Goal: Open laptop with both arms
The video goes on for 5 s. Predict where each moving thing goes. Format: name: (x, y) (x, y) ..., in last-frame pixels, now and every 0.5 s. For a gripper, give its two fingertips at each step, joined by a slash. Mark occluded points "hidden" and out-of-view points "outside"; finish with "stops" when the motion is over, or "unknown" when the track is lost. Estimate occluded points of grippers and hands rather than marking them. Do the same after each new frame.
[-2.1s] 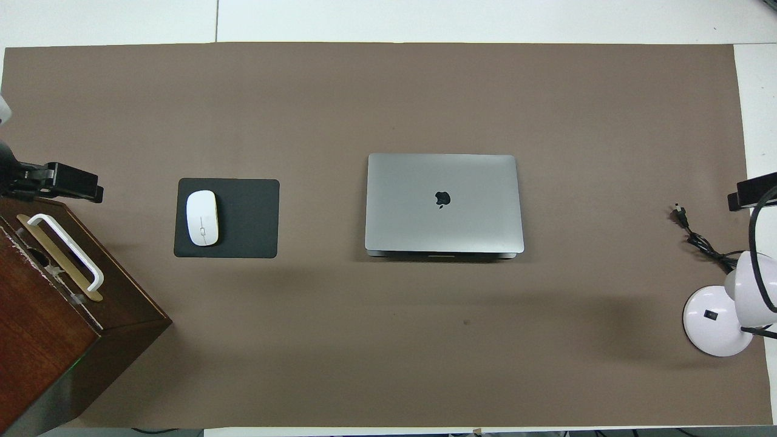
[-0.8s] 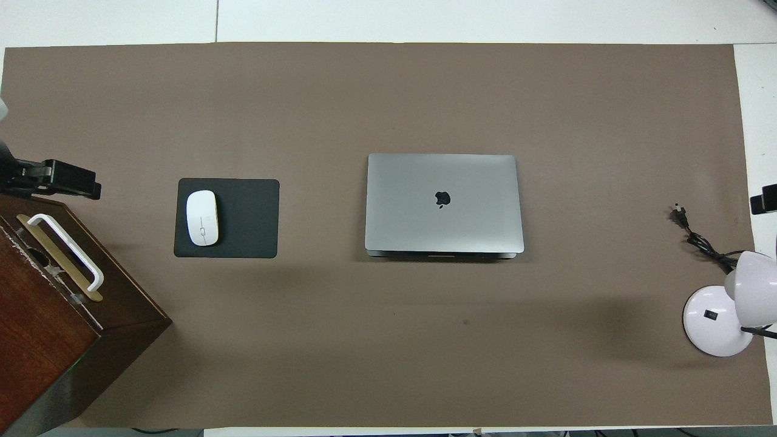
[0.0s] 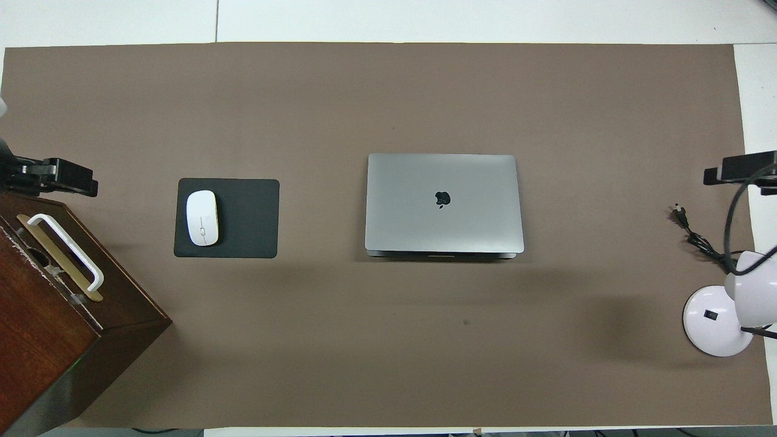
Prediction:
robot's left gripper: (91, 187)/(31, 187) (55, 179)/(54, 179) (121, 164)/(121, 164) (210, 197)/(210, 197) (252, 220)/(252, 220) (298, 243)/(298, 243) (336, 255)/(336, 255) (352, 266)/(352, 266) (364, 257)/(364, 256) (371, 247)/(371, 247) (374, 243)/(374, 243)
robot's right gripper: (768, 186)/(713, 178) (647, 181)/(610, 151) (557, 209)/(530, 173) (515, 247)/(496, 209) (499, 263)/(492, 222) (493, 271)/(489, 231) (489, 276)/(485, 237) (489, 275)/(484, 237) (489, 266)/(483, 228) (494, 259)/(488, 221) (496, 251)/(490, 214)

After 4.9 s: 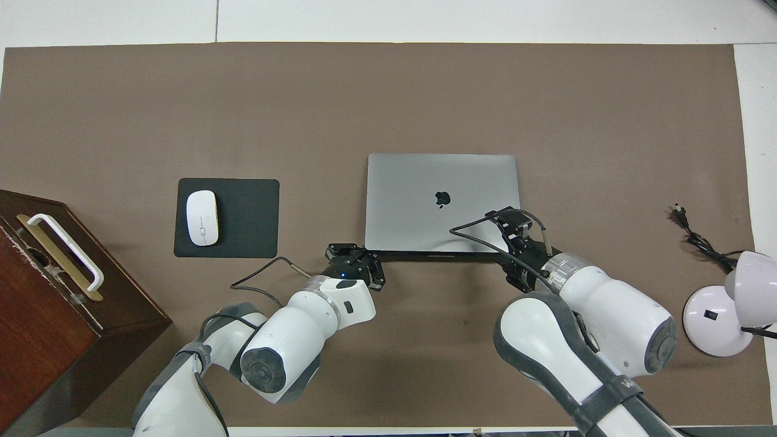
silver laptop: (444, 205) (444, 205) (444, 205) (445, 205) (446, 204) (446, 193) (446, 183) stops
robot's left gripper: (374, 243)/(374, 243) (374, 243)/(374, 243) (374, 243)/(374, 243) (375, 243)/(374, 243) (375, 243)/(374, 243) (375, 243)/(374, 243) (375, 243)/(374, 243) (374, 241)/(374, 241) (368, 231)/(368, 231) (330, 224)/(329, 224) (266, 209)/(252, 205)
robot's right gripper: (494, 253)/(488, 215) (497, 249)/(491, 211) (496, 247)/(491, 209) (490, 231)/(484, 192) (476, 182)/(473, 140) (486, 135)/(485, 90) (492, 111)/(494, 62) (452, 117)/(457, 63) (503, 17)/outside outside (642, 92)/(586, 73)

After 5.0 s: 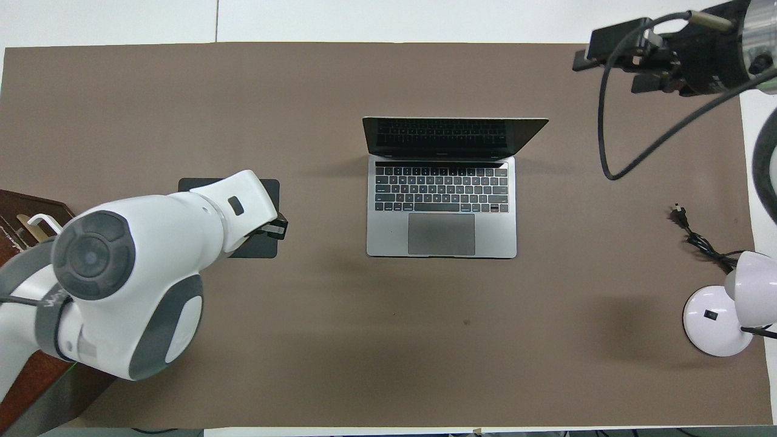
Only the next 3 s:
robot's left gripper: (270, 210)/(261, 207) (227, 204)/(174, 196) (133, 192)/(72, 194) (109, 195)/(43, 198) (97, 184)/(29, 189) (94, 187)/(27, 193) (92, 192)/(26, 195)
robot's right gripper: (634, 82)/(580, 62) (710, 168)/(646, 153) (738, 209)/(678, 191) (773, 202)/(711, 192) outside/(718, 192) outside/(720, 186) outside/(719, 186)

